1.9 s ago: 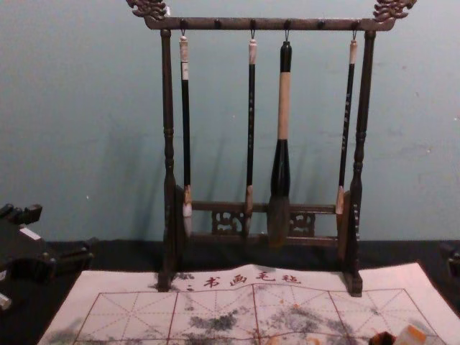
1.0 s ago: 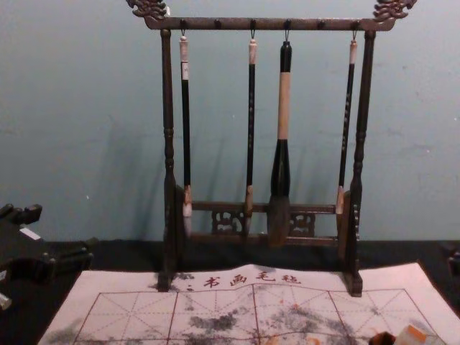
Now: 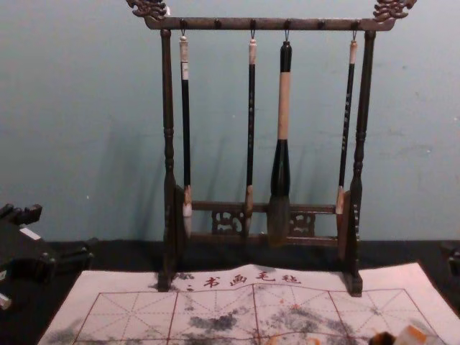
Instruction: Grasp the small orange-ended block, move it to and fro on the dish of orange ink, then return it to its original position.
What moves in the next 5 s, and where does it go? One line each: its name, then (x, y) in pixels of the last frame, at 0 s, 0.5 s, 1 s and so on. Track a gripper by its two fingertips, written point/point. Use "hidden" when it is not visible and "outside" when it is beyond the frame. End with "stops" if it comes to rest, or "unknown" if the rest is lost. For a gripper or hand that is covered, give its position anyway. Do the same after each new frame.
robot's right gripper: (448, 248)/outside (452, 235)/outside (458, 239)/outside (443, 292)/outside (418, 340)/(452, 294) outside/(437, 308) outside/(431, 315) outside/(431, 314) outside/(425, 320) (414, 339)/(421, 330) (417, 338)/(421, 333)

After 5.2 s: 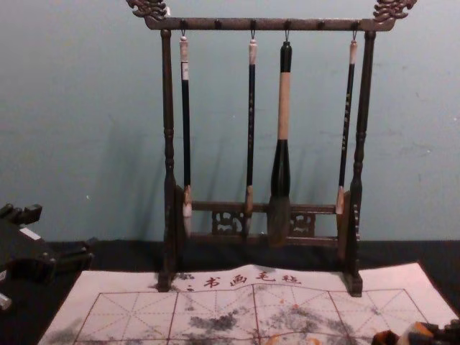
small orange-ended block: (412, 337) (412, 334) (413, 331) (399, 310) (385, 289) (361, 300) (335, 320) (309, 340) hidden hidden hidden
robot's right gripper: (417, 338)/(421, 332) (418, 333)/(421, 328) (422, 324)/(426, 319) (434, 283)/(438, 278) (407, 265)/(410, 261) (358, 292)/(361, 286) (325, 323)/(327, 315) outside/(312, 338) outside outside outside/(283, 341)

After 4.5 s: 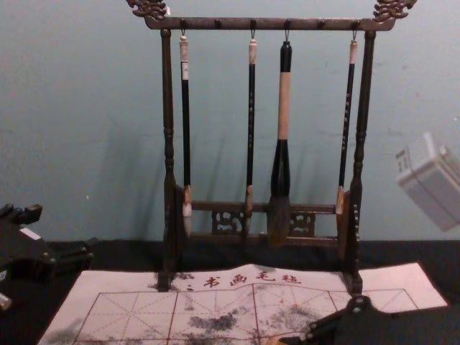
small orange-ended block: hidden hidden (289, 337) (301, 341) hidden (275, 341) (287, 340) (307, 339) (308, 343) (293, 344) (294, 340)
robot's right gripper: outside outside/(283, 341) (292, 338)/(294, 330) outside/(303, 339) outside outside (282, 340)/(284, 332) (309, 340)/(310, 331) outside outside (296, 344)/(297, 335)

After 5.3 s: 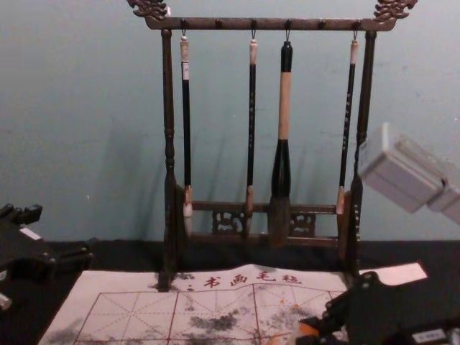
small orange-ended block: (303, 338) (309, 344) hidden (279, 341) hidden hidden hidden hidden (332, 307) (390, 281) (410, 298)
robot's right gripper: (304, 342)/(305, 333) outside outside outside (290, 344)/(291, 335) outside outside (292, 342)/(293, 333) (341, 289)/(344, 282) (402, 265)/(405, 259) (423, 287)/(425, 280)

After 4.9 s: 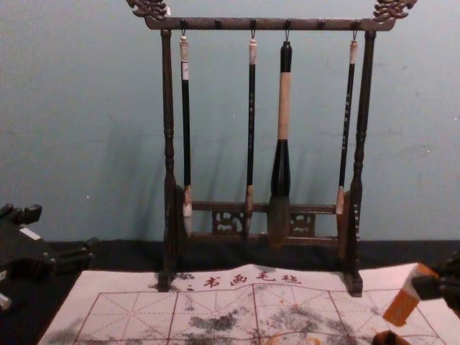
small orange-ended block: (410, 295) (412, 309) (415, 322) (414, 326) (411, 330) (407, 335) (403, 338) (400, 339) (400, 339) (403, 339) (406, 339)
robot's right gripper: (420, 282)/(423, 275) (427, 299)/(430, 293) (427, 309)/(429, 302) (424, 315)/(426, 309) (418, 326)/(421, 319) (410, 335)/(412, 328) (404, 343)/(407, 337) outside/(404, 339) outside/(405, 340) outside/(405, 340) outside/(408, 325)

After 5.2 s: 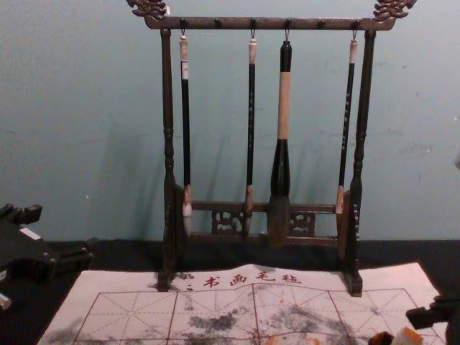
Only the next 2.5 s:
robot's right gripper: outside/(411, 319) outside/(412, 317) (397, 280)/(432, 236) (444, 263)/outside outside outside

